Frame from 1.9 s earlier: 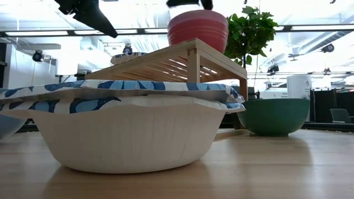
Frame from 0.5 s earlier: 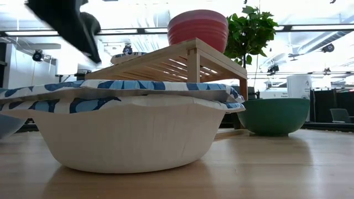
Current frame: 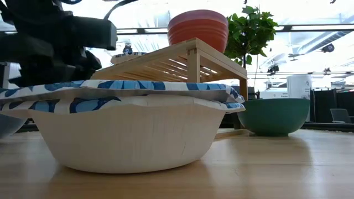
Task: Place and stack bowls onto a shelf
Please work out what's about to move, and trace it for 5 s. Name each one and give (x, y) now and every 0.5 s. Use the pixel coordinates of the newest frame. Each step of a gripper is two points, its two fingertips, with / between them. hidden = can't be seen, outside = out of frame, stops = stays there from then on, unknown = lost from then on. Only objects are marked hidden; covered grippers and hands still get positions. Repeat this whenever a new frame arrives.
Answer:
white paper bowl with blue pattern: hidden hidden (100, 32) hidden hidden (137, 38) (132, 51) (131, 54) (129, 59) stops
robot's left gripper: (85, 119)/(75, 125) (81, 117)/(81, 117) (78, 28)/(78, 28) outside outside (137, 30)/(137, 30) (134, 42)/(134, 42) (134, 41)/(134, 41) (131, 36)/(132, 35) outside outside
robot's right gripper: outside outside outside outside outside outside outside outside outside outside (274, 1)/(274, 1)

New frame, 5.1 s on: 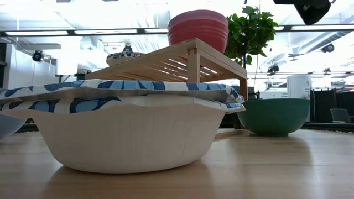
green bowl: (273, 117) (273, 117) (273, 117) (273, 117) (273, 117) (273, 117) (273, 117) hidden hidden hidden (198, 7)
robot's right gripper: (273, 2)/(273, 2) (255, 10)/(255, 10) (255, 7)/(255, 7) (253, 14)/(253, 14) (265, 67)/(265, 67) (266, 95)/(267, 93) (270, 109)/(269, 105) (265, 98)/(265, 97) outside outside outside

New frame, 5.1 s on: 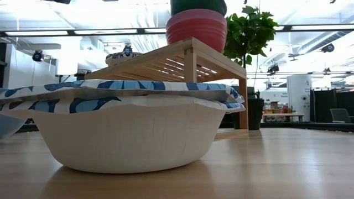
green bowl: (198, 7) (198, 12) (198, 16) (198, 20) (199, 25) (199, 28) stops
robot's left gripper: outside outside outside outside outside outside outside outside (111, 76)/(110, 75) (123, 78)/(122, 77) (123, 81)/(124, 78)
robot's right gripper: outside outside outside outside (175, 1)/(176, 1) outside outside outside outside outside outside

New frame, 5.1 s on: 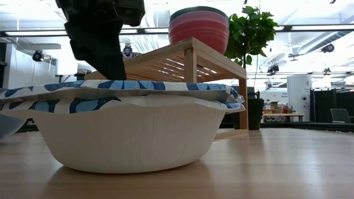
white paper bowl with blue pattern: (119, 117) (119, 117) (121, 108) (121, 116) (122, 116) (91, 118) (101, 78) hidden hidden (128, 36) (128, 53)
white paper bowl with blue pattern: (123, 133) (123, 133) (123, 125) (125, 132) (126, 133) (93, 136) (114, 132) stops
robot's left gripper: (121, 84)/(124, 80) (122, 98)/(126, 96) (124, 106)/(127, 105) (119, 102)/(118, 101) (121, 107)/(121, 105) (125, 95)/(125, 95) (125, 48)/(125, 48) outside outside (114, 26)/(114, 26) (119, 41)/(121, 41)

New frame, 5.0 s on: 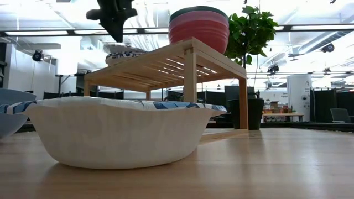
gray-blue bowl: (0, 113) (0, 113) (0, 113) (0, 113) (0, 113) (21, 53) hidden hidden hidden (190, 8) (196, 19)
robot's left gripper: (119, 41)/(121, 41) (120, 35)/(125, 32) (83, 18)/(85, 8) outside/(4, 74) outside outside outside outside outside outside outside

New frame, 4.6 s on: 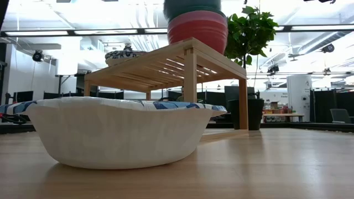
white paper bowl with blue pattern: (114, 132) (114, 132) (114, 132) (114, 132) (114, 132) (109, 132) (83, 134) (67, 135) hidden hidden hidden
gray-blue bowl: (192, 11) (197, 20) stops
robot's left gripper: outside outside outside (92, 49)/(87, 42) (102, 83)/(100, 80) (104, 113)/(103, 110) (95, 129)/(94, 128) (87, 55)/(87, 55) outside (110, 8)/(110, 8) (119, 34)/(119, 34)

